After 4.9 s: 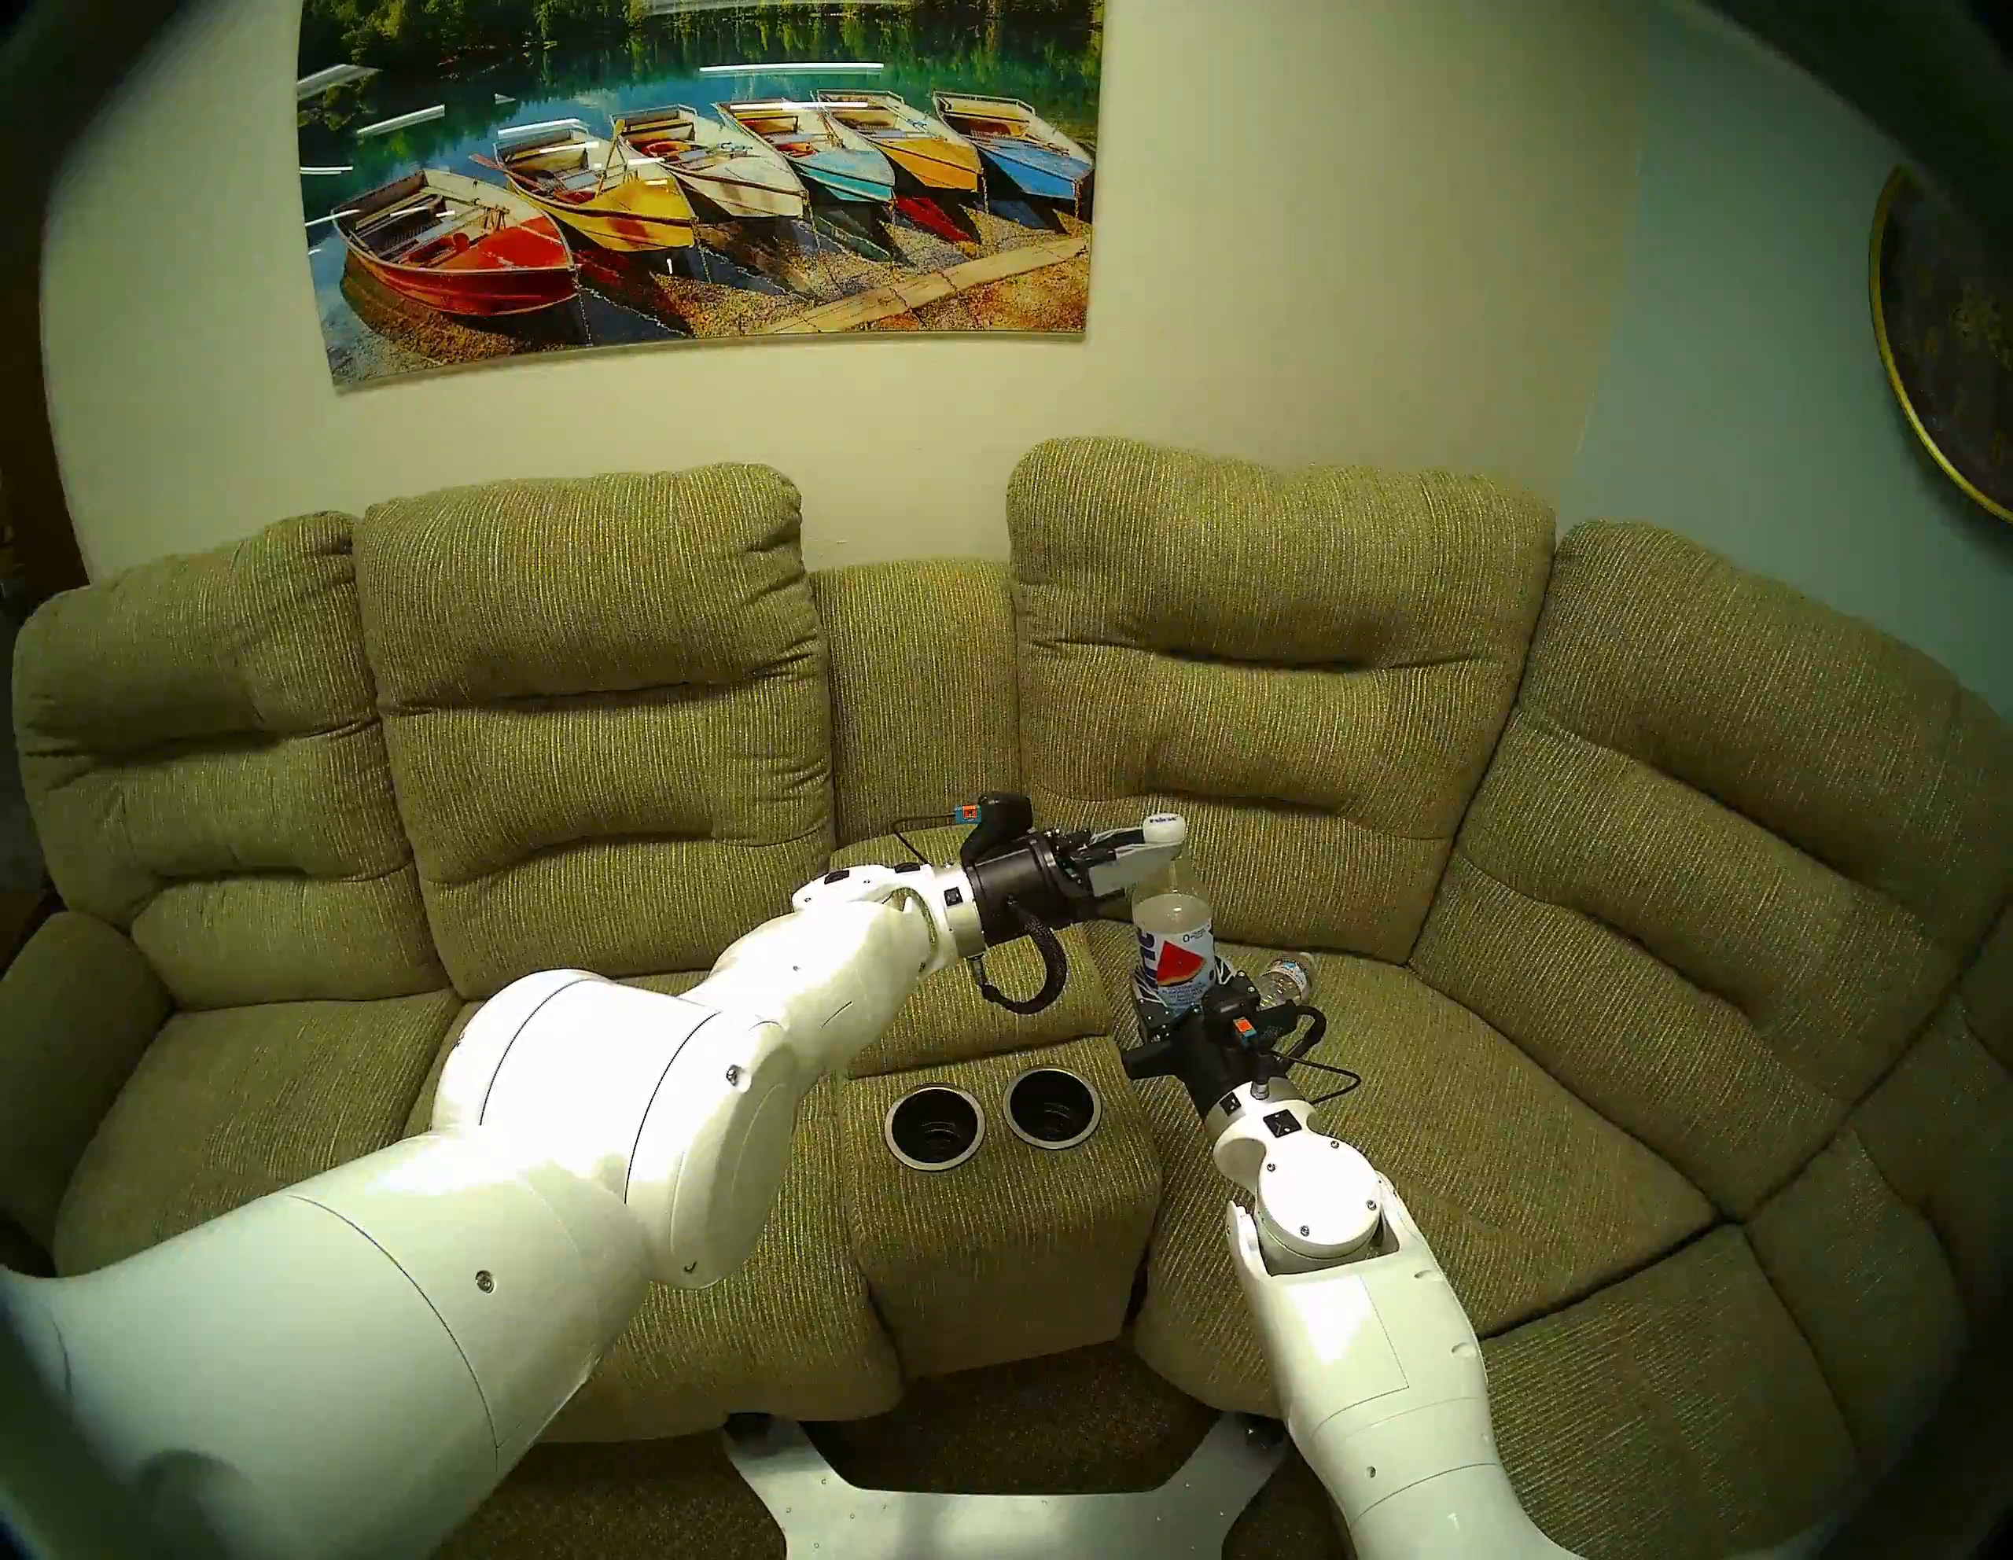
Diet Pepsi bottle: (1176, 931) (1208, 938) (1236, 978) (1249, 1000) (1255, 981) (1222, 972) (1175, 963) (1153, 981) (1131, 1000) stops
robot's left gripper: (1166, 837)/(1177, 844) (1121, 843)/(1165, 879) (1064, 877)/(1107, 927) (1019, 938)/(1060, 990) (983, 979)/(1026, 1029) (971, 979)/(1015, 1029) (960, 979)/(1005, 1028) (960, 976)/(1005, 1025) (956, 954)/(1002, 1002) (958, 920)/(1006, 969) (965, 939)/(1014, 991)
robot's right gripper: (1191, 947)/(1137, 962) (1214, 948)/(1168, 959) (1251, 1001)/(1208, 1010) (1265, 1025)/(1224, 1033) (1271, 1009)/(1231, 1016) (1242, 1001)/(1203, 1010) (1198, 983)/(1161, 995) (1204, 940)/(1139, 962) (1207, 881)/(1139, 898) (1216, 888)/(1143, 902) (1270, 900)/(1192, 911)

